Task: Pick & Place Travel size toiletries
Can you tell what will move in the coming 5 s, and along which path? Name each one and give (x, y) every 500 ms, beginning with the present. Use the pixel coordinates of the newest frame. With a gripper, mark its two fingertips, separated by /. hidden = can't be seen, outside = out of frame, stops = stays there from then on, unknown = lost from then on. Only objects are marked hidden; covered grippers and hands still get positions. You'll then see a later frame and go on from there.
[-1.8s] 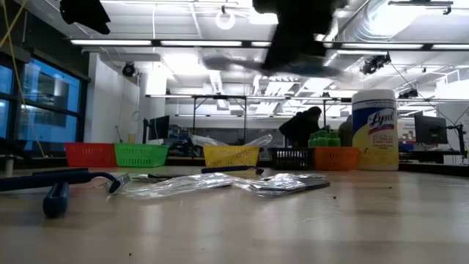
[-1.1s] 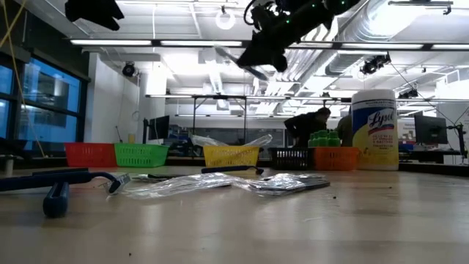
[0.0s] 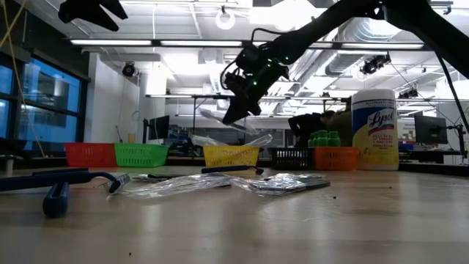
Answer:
plastic-wrapped toothbrush: (229, 122) (230, 128) (232, 135) (231, 139) (229, 139) stops
robot's left gripper: (120, 21)/(127, 9) (120, 21)/(127, 9) (120, 21)/(127, 9) (120, 21)/(127, 9) (120, 21)/(127, 9) (120, 21)/(127, 9) (120, 21)/(127, 9) (120, 21)/(127, 9) (119, 21)/(127, 9) (115, 24)/(122, 13) (105, 28)/(110, 17)
robot's right gripper: (224, 122)/(225, 122) (225, 127)/(226, 128) (227, 134)/(229, 134) (228, 133)/(233, 135) (241, 121)/(242, 122) (249, 141)/(249, 141) (249, 141)/(249, 141) (247, 138)/(247, 138) (248, 128)/(248, 128) (257, 97)/(258, 99) (284, 84)/(282, 90)

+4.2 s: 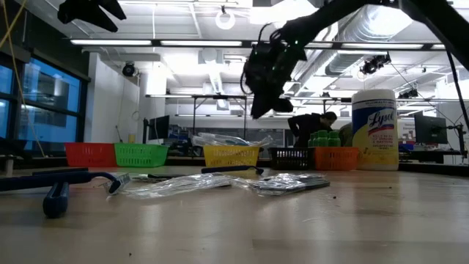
blue disposable razor: (232, 169) (232, 169) (232, 169) (232, 169) (232, 169) (232, 169) (232, 169) (239, 169) (240, 111) (224, 40) (207, 3)
robot's left gripper: (119, 21)/(126, 9) (112, 26)/(119, 15) (100, 28)/(105, 17) (95, 26)/(99, 14) (95, 26)/(99, 14) (95, 25)/(100, 13) (95, 26)/(101, 13) (93, 26)/(100, 12) (122, 33)/(128, 25) (173, 7)/outside outside
robot's right gripper: (252, 117)/(253, 118) (273, 92)/(274, 94) (281, 77)/(274, 85) (279, 112)/(275, 119) (244, 132)/(243, 133) (253, 166)/(248, 164) (254, 179)/(251, 177) (254, 178)/(254, 177) (252, 121)/(252, 122) (214, 36)/(214, 37) outside

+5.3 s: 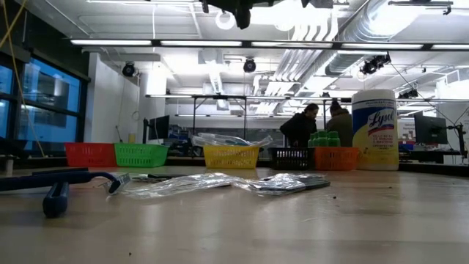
blue disposable razor: (205, 2) (204, 1) (203, 3) (165, 43) (123, 84) (103, 107) (105, 121) (107, 134) hidden hidden hidden
robot's left gripper: outside outside outside (179, 12)/(180, 11) (127, 67)/(128, 67) (107, 99)/(109, 100) (107, 115)/(109, 116) (102, 119)/(110, 122) (98, 113)/(109, 116) (112, 89)/(120, 90) (128, 74)/(131, 70)
robot's right gripper: outside outside outside outside/(223, 13) outside/(244, 9) (241, 0)/(246, 13) outside/(245, 11) outside/(243, 7) (243, 3)/(246, 15) (250, 1)/(255, 14) outside/(275, 6)

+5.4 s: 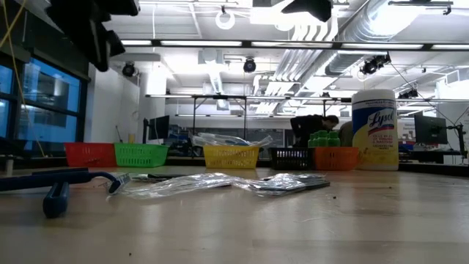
blue disposable razor: (60, 181) (60, 181) (60, 181) (60, 181) (61, 181) (64, 180) (63, 177) (72, 140) (82, 125) (90, 132) (99, 120)
blue disposable razor: (59, 193) (59, 193) (59, 193) (59, 193) (58, 192) (50, 189) (34, 187) (51, 173) (76, 173) (91, 183) (91, 183)
robot's left gripper: (106, 60)/(99, 51) (92, 78)/(78, 68) (124, 116)/(109, 107) (113, 131)/(91, 119) (118, 152)/(98, 146) (111, 171)/(92, 168) (101, 172)/(91, 171) (111, 130)/(109, 129) (120, 122)/(119, 120) (133, 103)/(133, 102) (138, 88)/(140, 87)

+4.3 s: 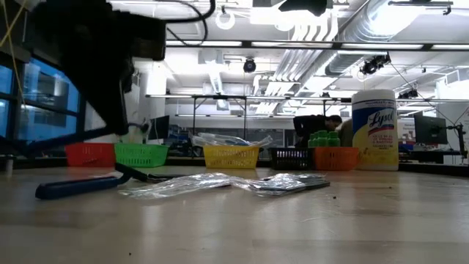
blue disposable razor: (86, 136) (95, 124) (105, 113) (104, 118) (100, 132) (98, 137) hidden hidden hidden hidden hidden
robot's left gripper: (125, 123)/(124, 122) (140, 88)/(141, 87) (120, 94)/(122, 94) (111, 108)/(114, 109) (104, 125)/(106, 127) (101, 128)/(108, 132) (103, 119)/(115, 124) (114, 100)/(128, 99) (112, 93)/(130, 89) (99, 116)/(125, 108) (102, 140)/(132, 136)

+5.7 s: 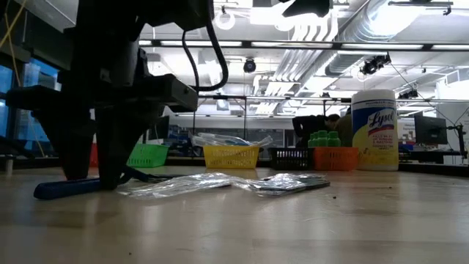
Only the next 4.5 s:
blue disposable razor: (91, 183) (91, 161) (96, 134) (117, 97) (114, 114) (111, 128) hidden hidden hidden hidden
robot's left gripper: (76, 172)/(106, 174) (82, 173)/(85, 173) (85, 117)/(86, 117) (118, 88)/(118, 88) (110, 103)/(111, 104) (107, 124)/(107, 124) (104, 124)/(110, 126) (116, 101)/(122, 101) (132, 72)/(138, 70) (130, 54)/(137, 48)
robot's right gripper: (278, 3)/(281, 16) (281, 6)/(283, 18) (282, 7)/(284, 19) (280, 4)/(282, 17) (279, 4)/(282, 17) (278, 6)/(282, 18) (278, 6)/(282, 18) (281, 11)/(288, 25) (290, 9)/(296, 26) (283, 12)/(289, 35)

